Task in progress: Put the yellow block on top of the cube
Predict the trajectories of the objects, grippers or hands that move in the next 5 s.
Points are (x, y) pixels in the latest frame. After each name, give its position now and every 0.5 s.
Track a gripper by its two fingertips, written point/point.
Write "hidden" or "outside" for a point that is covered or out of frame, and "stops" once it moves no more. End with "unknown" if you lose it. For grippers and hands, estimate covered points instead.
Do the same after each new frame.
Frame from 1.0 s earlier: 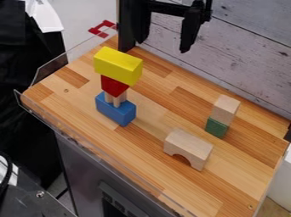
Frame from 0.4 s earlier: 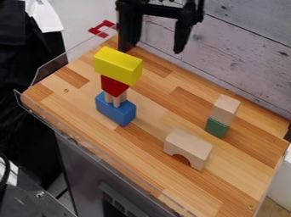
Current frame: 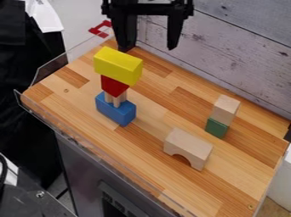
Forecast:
yellow rectangular block: (118, 66) (118, 66) (118, 66) (118, 66) (118, 66) (119, 66) (119, 67) (120, 64) (147, 53) (184, 52) (212, 62)
black robot gripper: (124, 49)/(171, 49) (120, 66)/(158, 53) (116, 75)/(147, 54) (111, 71)/(139, 49) (112, 74)/(138, 52) (115, 76)/(138, 55) (115, 75)/(131, 59) (116, 72)/(133, 57) (140, 59)/(161, 49) (173, 57)/(198, 51) (203, 67)/(226, 59)

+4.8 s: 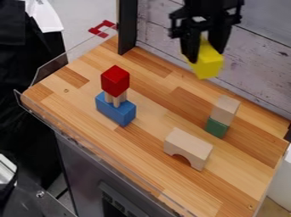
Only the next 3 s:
yellow rectangular block: (203, 58) (226, 69) (238, 78) (234, 90) (234, 94) (235, 97) (235, 100)
black robot gripper: (192, 63)/(217, 55) (218, 75)/(239, 64) (234, 84)/(251, 72) (230, 99)/(245, 85) (231, 102)/(246, 88) (228, 110)/(248, 91) (226, 115)/(249, 93)

